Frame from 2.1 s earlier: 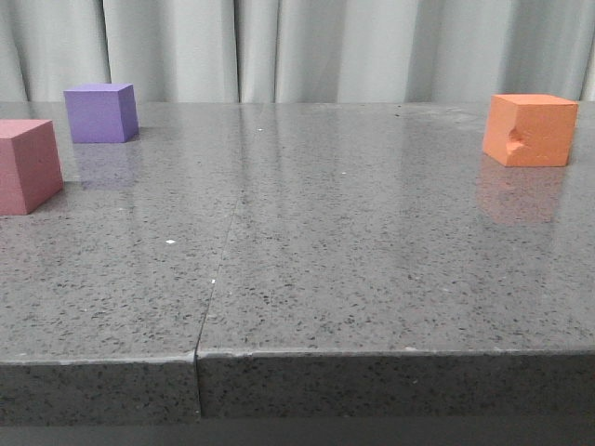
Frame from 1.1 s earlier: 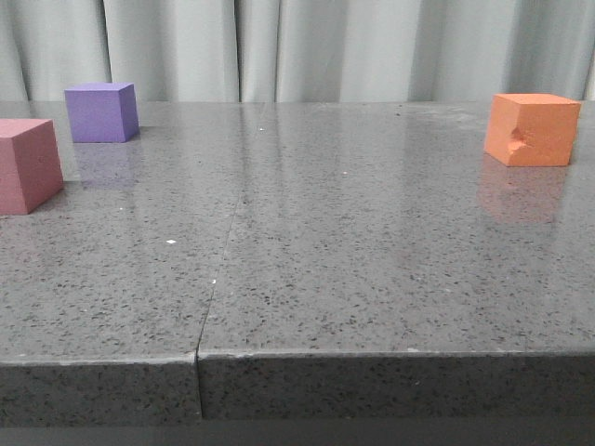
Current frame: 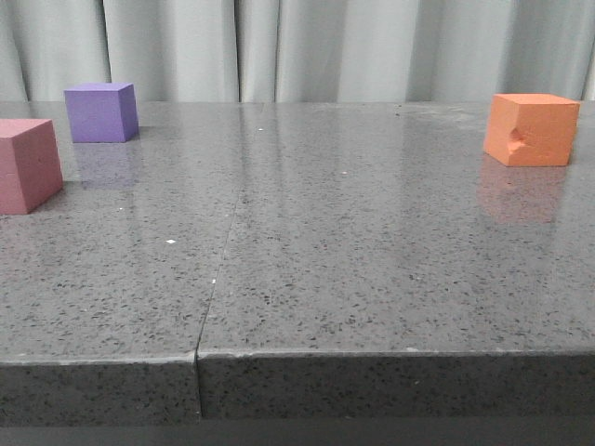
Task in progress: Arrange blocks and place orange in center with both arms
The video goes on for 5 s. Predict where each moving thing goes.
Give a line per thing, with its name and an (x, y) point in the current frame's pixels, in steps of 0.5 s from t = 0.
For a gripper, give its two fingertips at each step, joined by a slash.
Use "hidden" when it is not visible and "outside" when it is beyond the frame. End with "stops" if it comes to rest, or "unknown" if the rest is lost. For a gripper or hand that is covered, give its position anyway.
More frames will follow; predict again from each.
orange block: (531, 129) (531, 129) (531, 129) (531, 129) (531, 129) (531, 129) (531, 129) (533, 128) (528, 105) (425, 89) (357, 93)
right gripper: outside outside outside outside (509, 71)/(593, 71) (502, 101)/(586, 103) (498, 132)/(578, 130) (505, 131)/(578, 122) (496, 105)/(572, 99) (390, 88)/(465, 88) (321, 91)/(395, 95)

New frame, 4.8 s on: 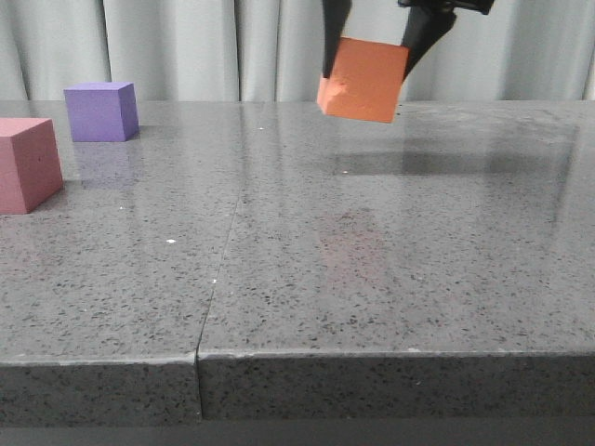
orange block: (363, 80) (349, 112) (337, 140) (334, 143) stops
right gripper: (326, 77)/(401, 82) (313, 111)/(386, 116) (300, 139)/(373, 146) (290, 144)/(371, 156) (288, 116)/(371, 131) (289, 46)/(365, 67) (322, 0)/(377, 24) (416, 5)/(448, 19) (524, 20)/(536, 33) (574, 22)/(588, 39) outside

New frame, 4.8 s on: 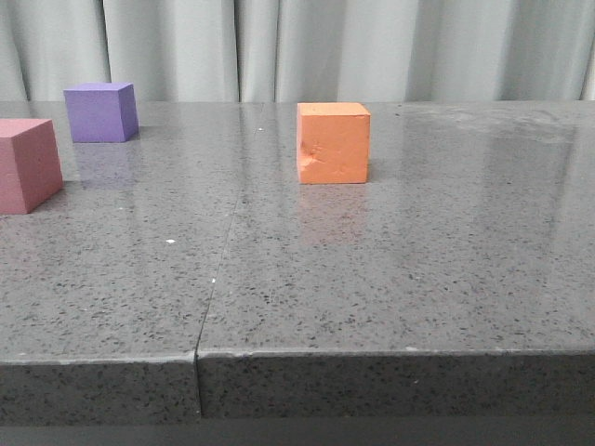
left gripper: outside outside outside outside outside outside outside (165, 23)/(160, 13) (273, 67)/(264, 56) (338, 84)/(326, 71) (353, 127)/(339, 110)

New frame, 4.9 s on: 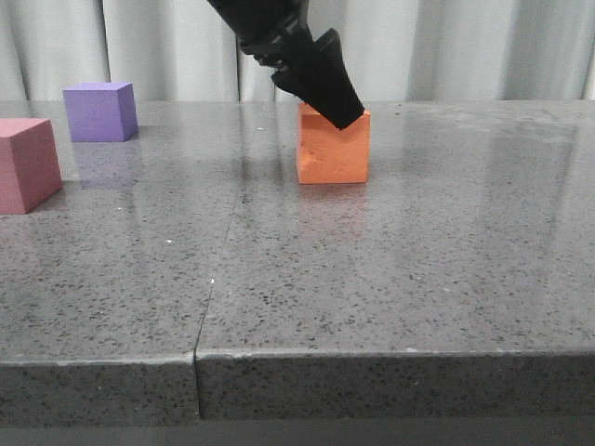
orange block: (334, 143) (334, 143) (334, 143) (326, 90) (212, 38) (93, 30) (59, 81) (60, 116) (61, 129) stops
left gripper: (352, 121)/(338, 104) (354, 153)/(341, 132) (350, 155)/(336, 137) (346, 99)/(324, 87) (239, 46)/(196, 36) (126, 39)/(56, 23) (93, 89)/(13, 70) (95, 121)/(17, 107) (97, 134)/(16, 121) (106, 125)/(12, 120) (92, 69)/(16, 70)

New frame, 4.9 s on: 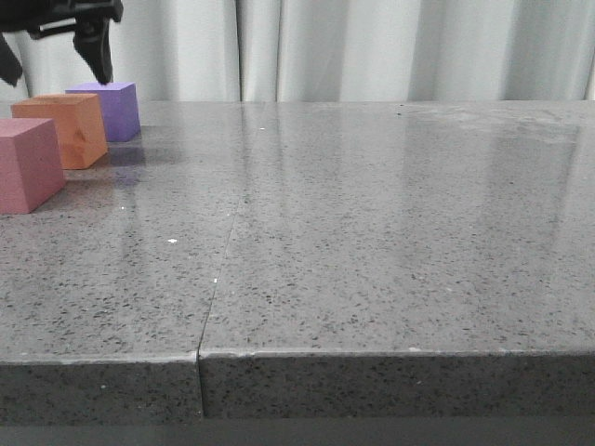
left gripper: (105, 84)/(15, 85) (42, 8)/(20, 10) outside outside outside outside outside outside outside outside outside

